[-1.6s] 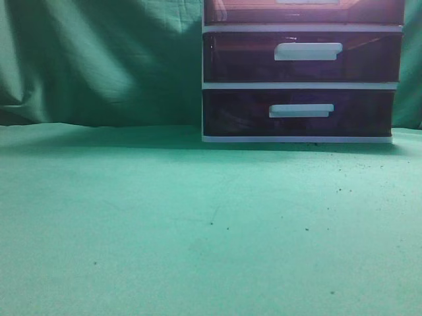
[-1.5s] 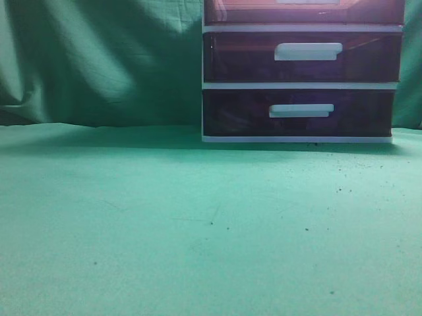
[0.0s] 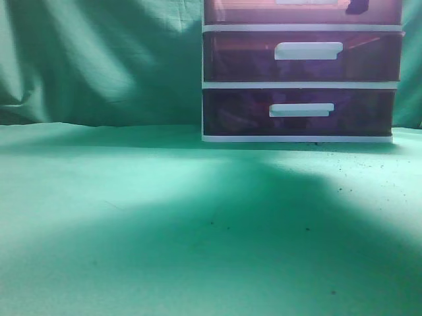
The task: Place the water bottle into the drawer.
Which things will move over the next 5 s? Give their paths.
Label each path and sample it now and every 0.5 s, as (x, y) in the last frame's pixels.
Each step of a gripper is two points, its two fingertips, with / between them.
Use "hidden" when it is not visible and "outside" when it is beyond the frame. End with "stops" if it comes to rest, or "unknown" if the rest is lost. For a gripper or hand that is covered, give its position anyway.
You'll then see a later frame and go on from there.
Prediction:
translucent purple drawer with white handle: (304, 8) (306, 7) (309, 6) stops
black robot gripper: (347, 13)/(361, 13) (358, 16)/(373, 16) (369, 19)/(384, 19) (380, 23)/(395, 23) (389, 15)/(403, 17) (383, 16)/(398, 19) (395, 23)/(409, 24) (396, 23)/(410, 24) (397, 24)/(410, 26) stops

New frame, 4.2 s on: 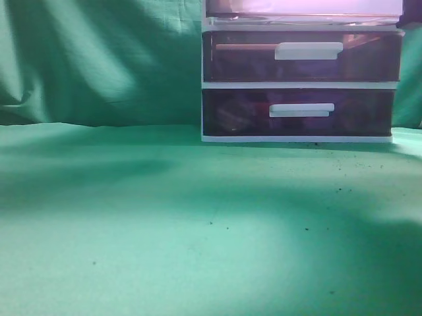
translucent purple drawer with white handle: (311, 6) (311, 6) (311, 6) (311, 6) (310, 7) (306, 8) (303, 9) stops
clear plastic water bottle: hidden (239, 3) (333, 5) (333, 5) (322, 6) (310, 8) (302, 10) stops
black robot gripper: (397, 26)/(411, 27) (397, 26)/(411, 28) (398, 27)/(411, 29) (399, 27)/(413, 29) (373, 29)/(389, 31) (348, 34)/(363, 35) (331, 37)/(346, 38) (322, 35)/(337, 36) (312, 31)/(327, 32) outside outside

